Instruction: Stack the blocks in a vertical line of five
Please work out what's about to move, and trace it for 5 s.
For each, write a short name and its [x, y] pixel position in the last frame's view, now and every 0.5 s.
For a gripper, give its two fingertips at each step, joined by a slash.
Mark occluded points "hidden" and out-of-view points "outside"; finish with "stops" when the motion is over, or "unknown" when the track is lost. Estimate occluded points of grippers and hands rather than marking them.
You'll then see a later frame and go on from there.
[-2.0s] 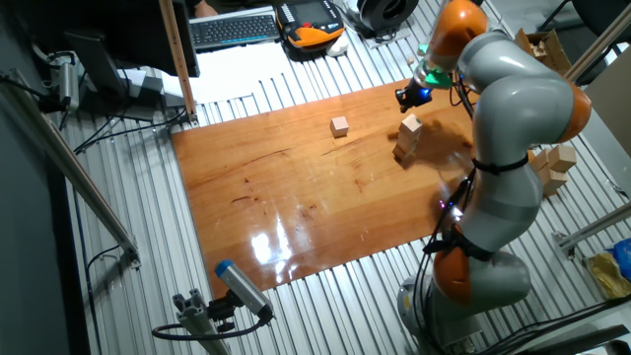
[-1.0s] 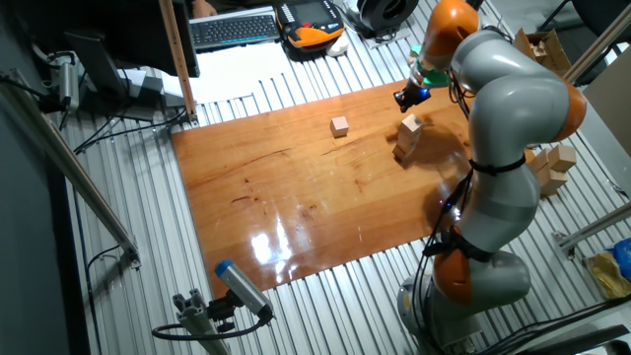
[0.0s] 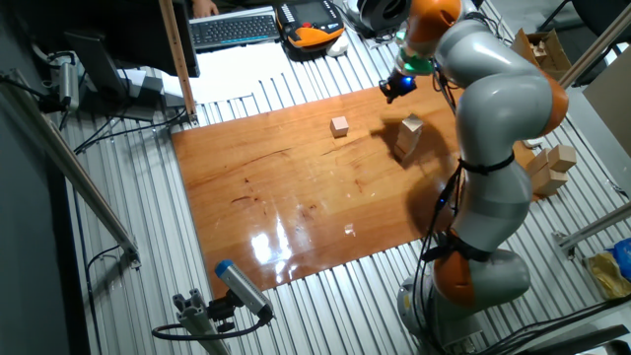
gripper: [386, 100]/[386, 100] [372, 100]/[372, 100] [358, 105]/[358, 105] [353, 107]/[353, 107] [350, 109]/[350, 109] [348, 110]/[348, 110] [345, 113]/[347, 112] [341, 114]/[349, 112] [336, 115]/[352, 111] [333, 117]/[351, 113] [330, 118]/[353, 112]

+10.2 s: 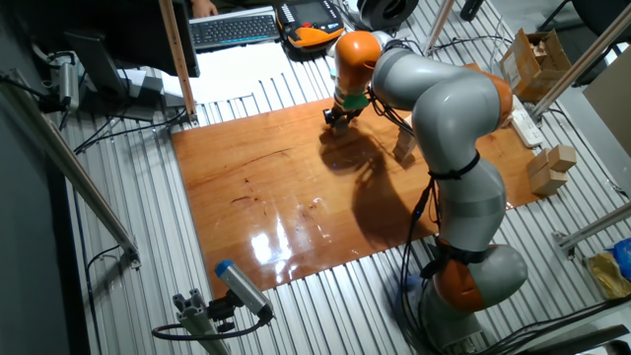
wooden block: [340, 125] [341, 125] [342, 124] [345, 118] [349, 113] [356, 110] [367, 111] [371, 114] [374, 112] [380, 110] [386, 110]
gripper: [331, 124]/[346, 121] [332, 125]/[345, 122] [333, 123]/[345, 120] [336, 116]/[348, 113] [339, 111]/[351, 110] [350, 106]/[362, 105] [358, 106]/[371, 107] [364, 107]/[377, 111] [365, 105]/[378, 110] [372, 103]/[385, 109] [379, 104]/[392, 110]

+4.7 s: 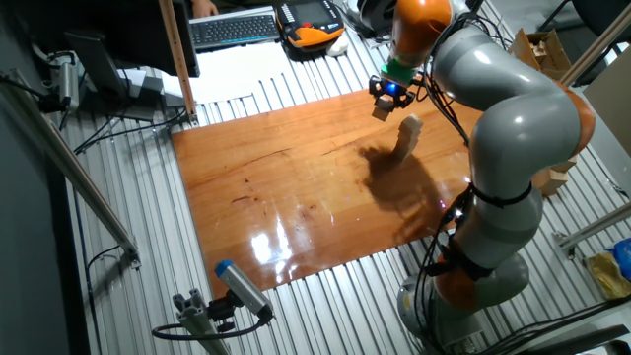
wooden block: [384, 109] [388, 111] [392, 112] [394, 112] [396, 113] stops
gripper: [375, 103]/[388, 109] [381, 105]/[395, 111] [387, 107]/[400, 113] [389, 107]/[401, 114] [391, 106]/[403, 115] stops

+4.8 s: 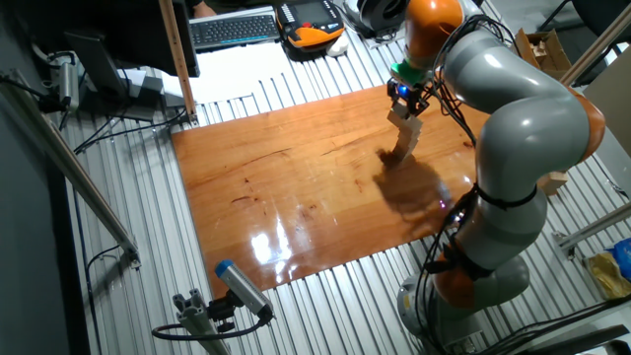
wooden block: [398, 115] [403, 114] [408, 113] [412, 113] [414, 113] stops
gripper: [394, 107]/[405, 116] [394, 107]/[405, 116] [398, 107]/[409, 116] [409, 106]/[420, 114] stops

